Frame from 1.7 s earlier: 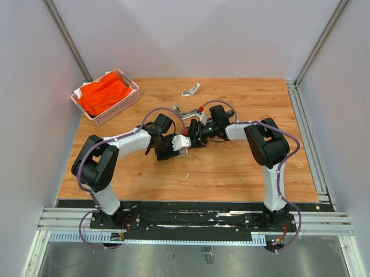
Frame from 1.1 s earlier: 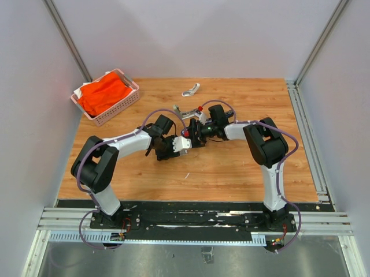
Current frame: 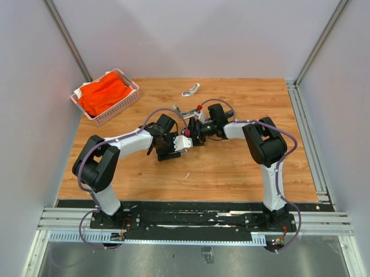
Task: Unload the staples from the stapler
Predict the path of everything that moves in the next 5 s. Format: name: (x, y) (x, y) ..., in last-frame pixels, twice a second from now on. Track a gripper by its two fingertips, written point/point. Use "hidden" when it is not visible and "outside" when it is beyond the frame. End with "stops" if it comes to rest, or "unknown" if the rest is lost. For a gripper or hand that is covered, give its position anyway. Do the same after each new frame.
robot's left gripper: (166, 147)/(168, 159) (167, 149)/(168, 159) (167, 149)/(169, 160) (168, 151)/(170, 161) (168, 150)/(171, 163) (164, 155)/(167, 171) (159, 156)/(164, 172) (160, 156)/(166, 170) (162, 157)/(166, 167) stops
robot's right gripper: (179, 142)/(186, 145) (177, 141)/(184, 145) (177, 142)/(184, 146) (180, 146)/(187, 148) (179, 146)/(186, 148) (182, 149)/(189, 150) (190, 153)/(196, 147) (194, 155)/(193, 141) (190, 151)/(190, 137) (188, 154)/(190, 140) (187, 152)/(190, 139)

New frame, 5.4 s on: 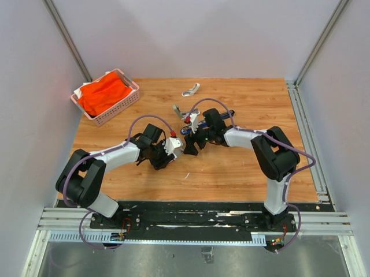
grey cardboard staple box tray: (179, 152) (179, 152) (181, 151) (183, 150) hidden hidden (194, 151) hidden hidden hidden hidden
robot's left gripper: (162, 159)/(166, 167) (161, 159)/(166, 167) (164, 154)/(169, 162) (171, 152)/(175, 160) (177, 151)/(181, 159) (184, 149)/(188, 158) (182, 149)/(187, 163) (184, 148)/(191, 160) (185, 149)/(190, 157) (190, 151)/(192, 159) (192, 144)/(194, 155)
robot's right gripper: (184, 152)/(190, 142) (183, 156)/(188, 145) (194, 143)/(198, 128) (204, 136)/(209, 121) (208, 132)/(215, 117) (212, 129)/(220, 115) (212, 129)/(220, 114) (212, 129)/(220, 115) (212, 129)/(220, 115) (212, 128)/(220, 114) (214, 127)/(223, 112)

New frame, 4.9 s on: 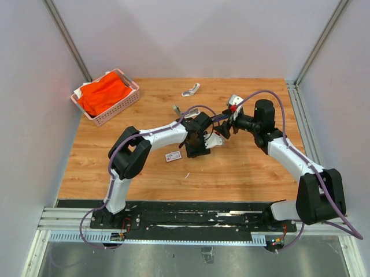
grey cardboard staple box tray: hidden (200, 151) (199, 151) (198, 151) (198, 151) (197, 151) (196, 151) (195, 152) stops
robot's left gripper: (192, 147)/(194, 157) (191, 139)/(193, 152) (182, 134)/(186, 153) (168, 146)/(173, 164) (169, 150)/(173, 165) (170, 150)/(173, 161) stops
robot's right gripper: (214, 127)/(222, 112) (216, 125)/(225, 111) (219, 122)/(229, 106) (217, 135)/(225, 124) (215, 138)/(221, 136) (209, 147)/(215, 148) (203, 148)/(207, 148) (202, 150)/(205, 149) (200, 149)/(203, 148) (199, 146)/(201, 146) (196, 148)/(198, 148)

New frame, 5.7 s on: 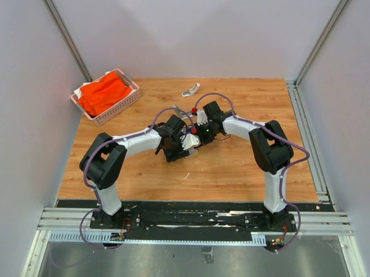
robot's left gripper: (172, 149)/(176, 161) (173, 151)/(177, 161) (173, 152)/(177, 161) (172, 153)/(177, 161) (172, 152)/(177, 161) (165, 151)/(172, 165) (163, 159)/(170, 170) (164, 163)/(171, 172) stops

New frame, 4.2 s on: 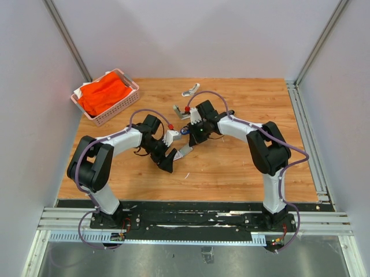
robot's left gripper: (166, 163)/(173, 171) (166, 163)/(173, 171) (167, 163)/(174, 171) (168, 163)/(174, 171) (168, 163)/(174, 171) (168, 163)/(175, 171) (169, 163)/(175, 170) (162, 159)/(170, 166) (163, 157)/(172, 163) (166, 156)/(175, 161) (167, 156)/(176, 160)

